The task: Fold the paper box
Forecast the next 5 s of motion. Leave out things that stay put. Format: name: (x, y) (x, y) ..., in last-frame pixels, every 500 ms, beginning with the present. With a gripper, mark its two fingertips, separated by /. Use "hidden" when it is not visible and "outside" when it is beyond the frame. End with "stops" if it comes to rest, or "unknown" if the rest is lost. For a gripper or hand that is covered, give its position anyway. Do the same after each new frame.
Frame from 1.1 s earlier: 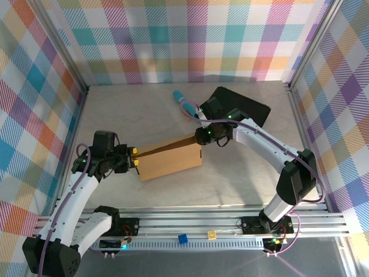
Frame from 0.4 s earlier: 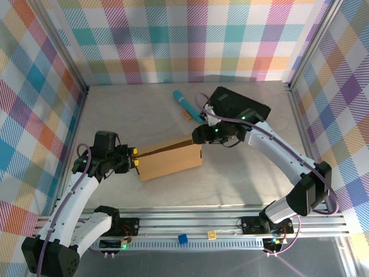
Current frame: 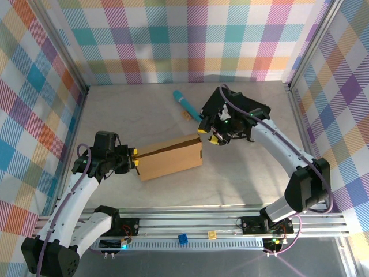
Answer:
brown cardboard box: (169, 157) (169, 157) (169, 158) (172, 161) (175, 159) (175, 150) (175, 150) (175, 145) (175, 141) stops
robot's left gripper: (137, 161)/(137, 155) (137, 161)/(137, 155) (137, 163)/(137, 158) (140, 168)/(140, 163) (144, 169)/(145, 162) (146, 165)/(147, 151) (146, 167)/(148, 155) (144, 197)/(148, 189) (141, 187)/(145, 178) (151, 168)/(154, 153) (152, 160)/(154, 147)
robot's right gripper: (199, 131)/(208, 139) (198, 141)/(202, 146) (200, 144)/(202, 146) (204, 151)/(206, 152) (207, 153)/(209, 156) (204, 138)/(208, 141) (206, 141)/(209, 143) (218, 173)/(221, 176) (218, 174)/(222, 177) (211, 149)/(217, 160) (204, 140)/(208, 151)

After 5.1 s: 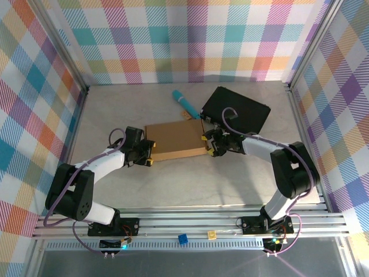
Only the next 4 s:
brown cardboard box: (176, 140) (172, 140) stops
robot's left gripper: (151, 159)/(153, 147) (143, 159)/(146, 148) (143, 158)/(148, 147) (140, 157)/(144, 145) (142, 156)/(145, 148) (120, 140)/(130, 121) (88, 166)/(109, 155) (98, 161)/(117, 153) (104, 144)/(122, 136)
robot's right gripper: (203, 139)/(207, 149) (202, 142)/(206, 149) (202, 140)/(207, 149) (194, 141)/(200, 152) (194, 143)/(199, 152) (221, 115)/(237, 127) (250, 151)/(272, 153) (243, 141)/(263, 142) (242, 133)/(262, 133)

